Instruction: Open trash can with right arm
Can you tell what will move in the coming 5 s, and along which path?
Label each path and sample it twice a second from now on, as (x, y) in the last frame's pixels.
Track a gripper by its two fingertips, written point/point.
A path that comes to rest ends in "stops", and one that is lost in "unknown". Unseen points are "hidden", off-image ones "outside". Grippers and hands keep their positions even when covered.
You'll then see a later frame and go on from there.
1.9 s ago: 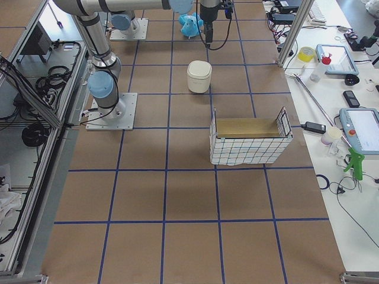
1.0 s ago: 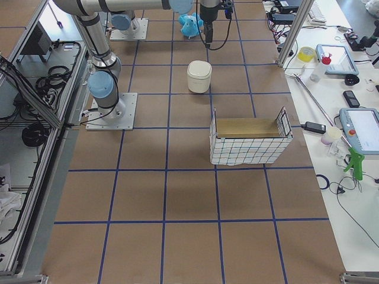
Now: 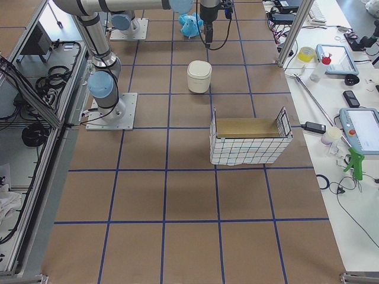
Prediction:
black robot gripper: (208, 46)/(209, 46) (207, 44)/(208, 44) (205, 40)/(206, 40) (204, 44)/(205, 44) (203, 49)/(204, 49) (201, 62)/(202, 62) (199, 69)/(200, 69) (199, 71)/(200, 71) (200, 67)/(201, 67) (200, 60)/(201, 60) (201, 53)/(202, 53)

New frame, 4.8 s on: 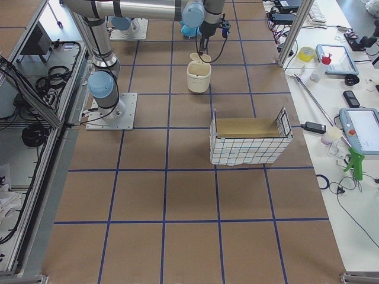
black robot gripper: (200, 54)/(201, 54) (201, 51)/(203, 51) (203, 50)/(204, 50) (204, 49)/(206, 49) (205, 49)/(207, 49) (204, 50)/(206, 50) (203, 50)/(205, 50) stops

